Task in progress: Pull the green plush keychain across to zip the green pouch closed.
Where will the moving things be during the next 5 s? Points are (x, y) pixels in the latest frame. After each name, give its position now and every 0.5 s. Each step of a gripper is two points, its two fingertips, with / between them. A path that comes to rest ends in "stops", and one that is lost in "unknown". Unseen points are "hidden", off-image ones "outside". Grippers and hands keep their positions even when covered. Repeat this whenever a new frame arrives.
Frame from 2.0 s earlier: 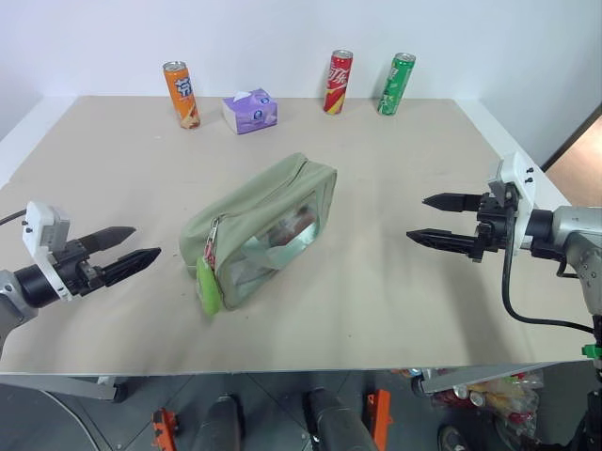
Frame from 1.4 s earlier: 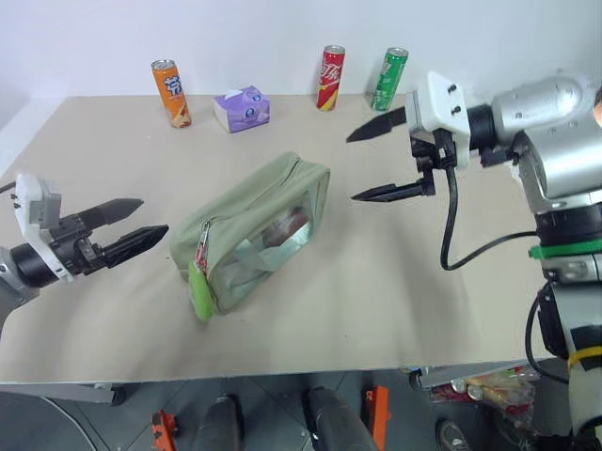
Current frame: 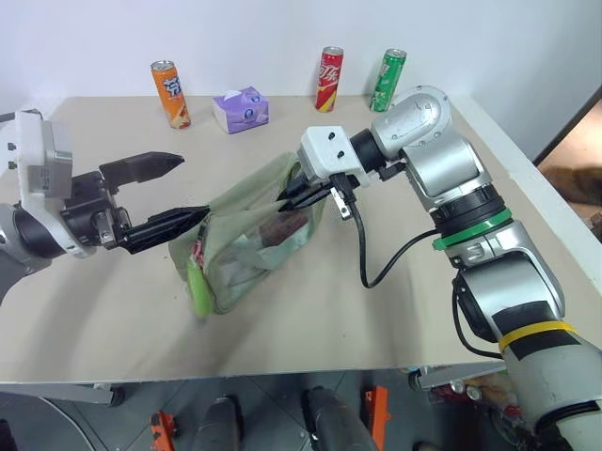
green zippered pouch: (250, 230) (248, 228) (269, 211) (282, 201) (293, 192) (286, 199) stops
green plush keychain: (199, 287) (196, 276) (201, 234) (197, 207) (194, 176) (187, 187) (187, 188) (182, 188) stops
left gripper: (184, 160)/(210, 209) (182, 142)/(212, 191) (187, 149)/(216, 195) (193, 151)/(219, 196) (195, 151)/(220, 196) (195, 154)/(220, 198) (194, 157)/(218, 199) (170, 168)/(195, 199) (164, 172)/(189, 201) (172, 175)/(197, 209) (161, 151)/(188, 184)
right gripper: (277, 199)/(278, 210) (276, 192)/(276, 204) (293, 178)/(291, 189) (300, 178)/(297, 186) (303, 178)/(300, 184) (293, 190)/(287, 199) (320, 141)/(323, 170) (362, 151)/(362, 190) (360, 165)/(350, 200) (357, 176)/(349, 206) (357, 191)/(352, 198)

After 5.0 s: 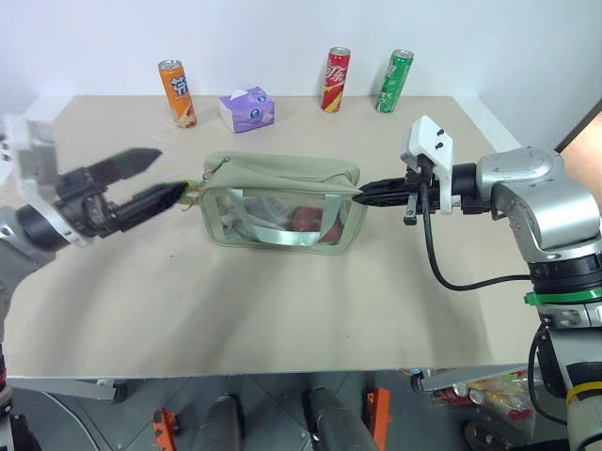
green zippered pouch: (283, 202) (280, 204) (280, 205) (282, 205) (283, 205) (285, 204) (293, 202) (303, 202) (299, 200) (293, 200) (293, 200)
green plush keychain: (182, 193) (182, 193) (184, 190) (184, 196) (187, 188) (200, 163) (264, 141) (309, 139) (285, 122) (270, 114) (273, 139)
left gripper: (161, 151)/(188, 184) (127, 183)/(156, 198) (142, 184)/(172, 194) (170, 194)/(197, 209) (187, 189)/(199, 196) (209, 165)/(212, 168) (272, 137)/(273, 142) (330, 130)/(330, 135) (305, 109)/(305, 115) (270, 87)/(277, 112) (252, 97)/(268, 140)
right gripper: (357, 191)/(352, 198) (354, 195)/(349, 204) (355, 198)/(350, 207) (357, 202)/(353, 210) (358, 201)/(353, 208) (358, 200)/(354, 208) (359, 201)/(355, 208) (363, 203)/(358, 210) (361, 203)/(356, 210) (357, 203)/(352, 210) (356, 203)/(351, 210)

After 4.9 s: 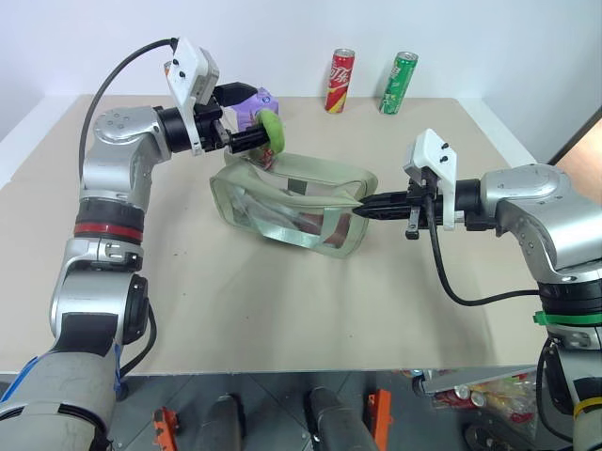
green plush keychain: (270, 133) (284, 165) (284, 172) (283, 173) (283, 172) (285, 172) (291, 179) (291, 180) (292, 181) (292, 184) (289, 195)
left gripper: (258, 90)/(275, 133) (227, 123)/(241, 169) (201, 133)/(211, 182) (195, 160)/(208, 200) (216, 166)/(227, 195) (220, 182)/(223, 188) (222, 186)/(226, 193) (224, 191)/(228, 197) (226, 195)/(230, 202) stops
right gripper: (357, 203)/(352, 210) (355, 202)/(350, 210) (352, 202)/(347, 210) (351, 202)/(346, 210) (351, 202)/(347, 211) (354, 203)/(349, 211) (355, 198)/(351, 206) (345, 179)/(342, 186) (334, 161)/(334, 165) (322, 157)/(323, 160) (305, 172)/(305, 176)

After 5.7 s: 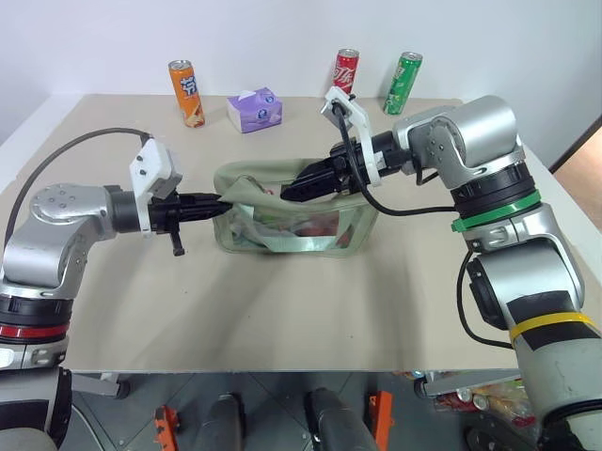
right gripper: (281, 193)/(280, 197) (294, 191)/(287, 217) (284, 201)/(281, 221) (280, 196)/(280, 203) (279, 163)/(278, 167) (305, 161)/(307, 178) (300, 154)/(305, 191) (297, 136)/(304, 179) (311, 160)/(315, 183) (309, 198)/(318, 215) (298, 202)/(306, 216)

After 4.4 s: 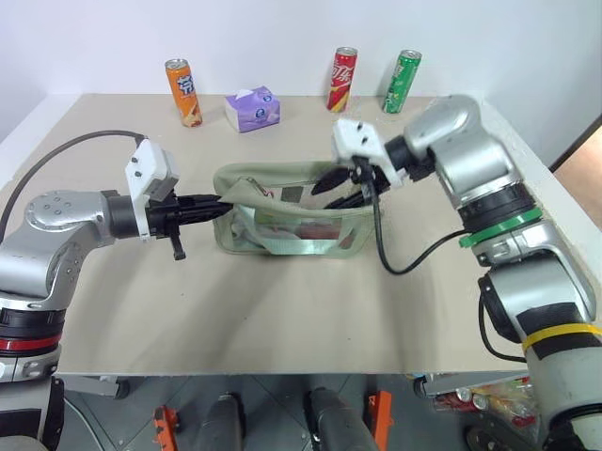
green zippered pouch: (296, 209) (296, 209) (295, 209) (294, 209) (297, 205) (304, 205) (311, 210) (314, 213) (315, 217) (311, 220) (306, 219)
green plush keychain: (280, 218) (280, 219) (280, 219) (279, 220) (285, 189) (305, 151) (358, 141) (413, 146) (422, 215) (394, 259) (392, 246)
left gripper: (229, 200)/(234, 206) (229, 200)/(234, 206) (229, 200)/(234, 206) (229, 200)/(233, 207) (230, 198)/(233, 204) (234, 196)/(238, 202) (239, 196)/(243, 202) (240, 198)/(244, 204) (242, 200)/(246, 207) (240, 200)/(244, 207) (235, 199)/(239, 205)
right gripper: (310, 194)/(320, 211) (300, 201)/(308, 216) (290, 205)/(296, 216) (280, 209)/(284, 217) (288, 172)/(288, 180) (311, 124)/(309, 136) (366, 121)/(366, 132) (423, 137)/(423, 146) (427, 211)/(426, 219) (390, 258)/(389, 266) (389, 242)/(386, 250)

